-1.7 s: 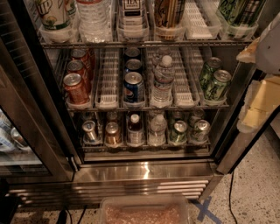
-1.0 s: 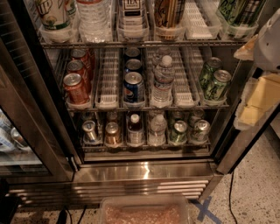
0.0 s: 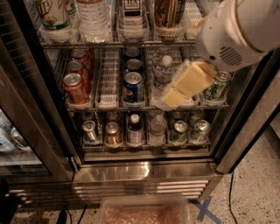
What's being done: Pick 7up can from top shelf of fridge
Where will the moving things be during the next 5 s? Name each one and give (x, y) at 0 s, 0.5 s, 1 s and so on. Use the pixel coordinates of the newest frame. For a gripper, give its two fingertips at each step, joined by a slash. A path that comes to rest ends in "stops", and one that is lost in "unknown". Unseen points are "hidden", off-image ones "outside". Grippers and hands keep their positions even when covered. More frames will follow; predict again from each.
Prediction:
robot gripper with yellow fingers: (159, 107)/(186, 33) (144, 99)/(175, 20) (118, 101)/(160, 21) (95, 96)/(148, 21) (87, 71)/(150, 7) (101, 52)/(169, 2) (103, 45)/(171, 2) (102, 43)/(171, 1) (108, 41)/(170, 2) (120, 34)/(163, 6) (125, 20)/(147, 6)

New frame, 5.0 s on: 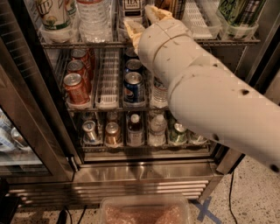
robot gripper with yellow fingers: (125, 20)/(147, 6) (111, 19)/(143, 2) (105, 18)/(142, 0) (106, 17)/(144, 0) (110, 16)/(149, 0) (111, 15)/(150, 0) (113, 15)/(150, 0) (113, 13)/(150, 0) (113, 11)/(149, 0) stops

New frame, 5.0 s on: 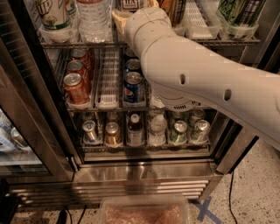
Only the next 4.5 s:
tea bottle with white label: (132, 13) (131, 6) (133, 3) (136, 3) (140, 7) (145, 6) (143, 14) (135, 23) (115, 21) (103, 18)
robot gripper with yellow fingers: (113, 11)/(148, 0) (112, 3)/(148, 0) (112, 0)/(150, 0) (115, 0)/(153, 0) (120, 0)/(157, 0) (126, 0)/(163, 0) (122, 10)/(161, 2) (110, 21)/(153, 7) (90, 16)/(136, 5) (78, 11)/(126, 0)

